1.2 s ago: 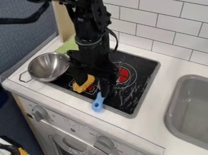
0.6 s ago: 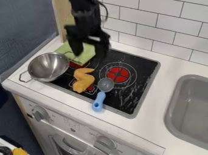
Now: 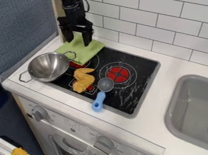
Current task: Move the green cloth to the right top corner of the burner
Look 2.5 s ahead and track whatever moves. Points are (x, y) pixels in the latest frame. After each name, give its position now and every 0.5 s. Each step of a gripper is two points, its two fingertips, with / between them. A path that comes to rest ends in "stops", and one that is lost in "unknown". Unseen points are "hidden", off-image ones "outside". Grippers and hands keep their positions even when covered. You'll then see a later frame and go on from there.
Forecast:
green cloth: (80, 49) (85, 49) (111, 59) (128, 64) (140, 67) (149, 70)
black robot gripper: (70, 42)/(86, 46) (76, 46)/(92, 50) (100, 54)/(118, 59) (116, 51)/(136, 57) (127, 41)/(150, 46) (136, 33)/(161, 38)

